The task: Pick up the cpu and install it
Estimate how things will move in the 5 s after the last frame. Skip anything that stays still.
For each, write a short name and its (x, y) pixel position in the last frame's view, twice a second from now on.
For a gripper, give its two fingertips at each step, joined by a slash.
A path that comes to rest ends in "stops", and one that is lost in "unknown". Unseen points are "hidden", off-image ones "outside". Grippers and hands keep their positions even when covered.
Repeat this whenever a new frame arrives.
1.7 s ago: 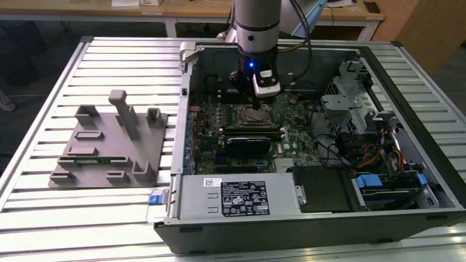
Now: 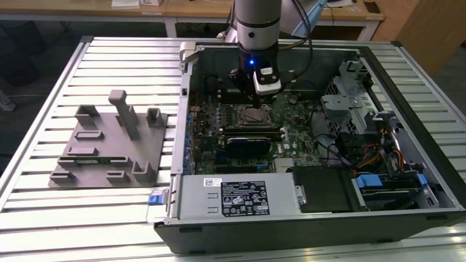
gripper: (255, 109)/(255, 109) (256, 110)/(255, 110) (256, 111)/(256, 111) (256, 113)/(256, 113) (257, 115)/(256, 115) (257, 117)/(257, 117) (257, 119)/(257, 119) stops

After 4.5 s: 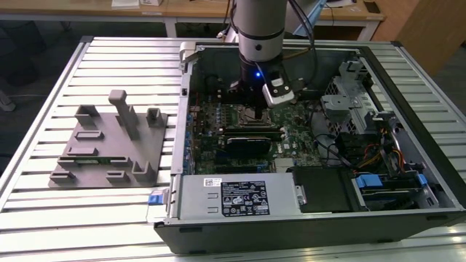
gripper: (257, 120)/(257, 120) (257, 121)/(256, 121) (255, 123)/(255, 123) (253, 124)/(253, 124) (251, 125)/(251, 125) (250, 126)/(249, 126) (249, 126)/(249, 126) (248, 127)/(248, 127) stops

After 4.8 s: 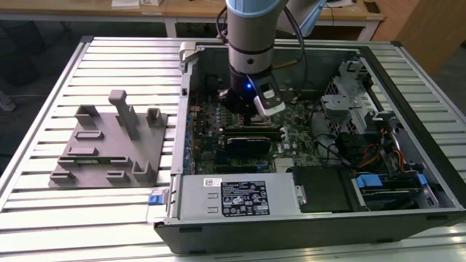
gripper: (246, 125)/(245, 125) (245, 125)/(245, 125) (245, 125)/(245, 125) (244, 123)/(244, 123) (244, 124)/(244, 124) (244, 124)/(244, 124) (244, 120)/(244, 120) (244, 119)/(244, 119) (245, 117)/(244, 117) (245, 115)/(244, 115) (245, 112)/(245, 112)

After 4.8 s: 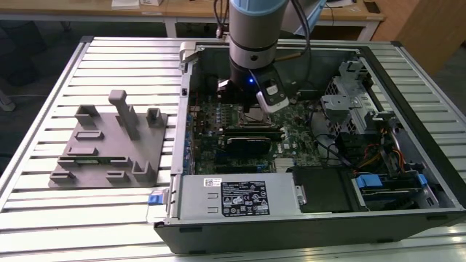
gripper: (245, 113)/(245, 113) (247, 112)/(247, 112) (250, 113)/(250, 113) (251, 116)/(250, 116) (251, 119)/(251, 119) (251, 120)/(251, 120) (251, 120)/(250, 120) (250, 122)/(250, 122) (250, 122)/(250, 122) (249, 123)/(249, 123) (246, 125)/(246, 125)

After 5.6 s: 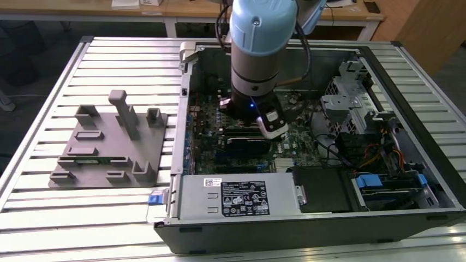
gripper: (245, 126)/(245, 126) (244, 126)/(244, 126) (244, 125)/(244, 125) (243, 126)/(243, 126) (241, 127)/(241, 127) (240, 126)/(240, 126) (239, 127)/(239, 127) (239, 128)/(238, 128) stops

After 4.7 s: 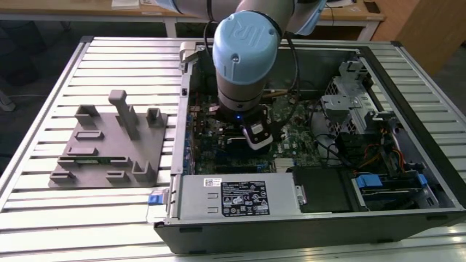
gripper: (236, 127)/(235, 127) (236, 127)/(235, 127) (235, 127)/(235, 127) (235, 128)/(235, 128) (235, 127)/(235, 127) (236, 124)/(236, 124) (236, 121)/(236, 121) (237, 119)/(237, 119) (237, 122)/(237, 122) (238, 121)/(237, 121) (238, 117)/(238, 117)

